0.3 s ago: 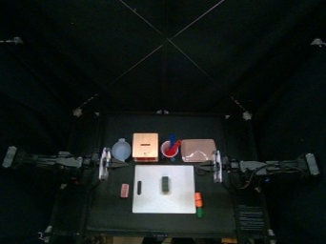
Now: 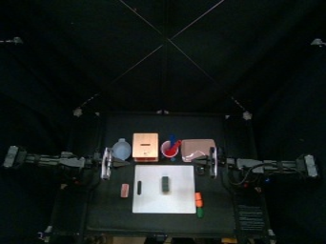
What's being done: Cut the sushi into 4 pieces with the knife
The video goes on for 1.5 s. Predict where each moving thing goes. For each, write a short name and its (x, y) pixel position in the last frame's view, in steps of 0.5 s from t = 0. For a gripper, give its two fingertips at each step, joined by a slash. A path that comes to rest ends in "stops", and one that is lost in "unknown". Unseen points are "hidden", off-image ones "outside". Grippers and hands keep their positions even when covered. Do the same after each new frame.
right gripper: (192, 160)/(192, 162) (194, 149)/(192, 146) (184, 143)/(181, 139) (176, 141)/(173, 138)

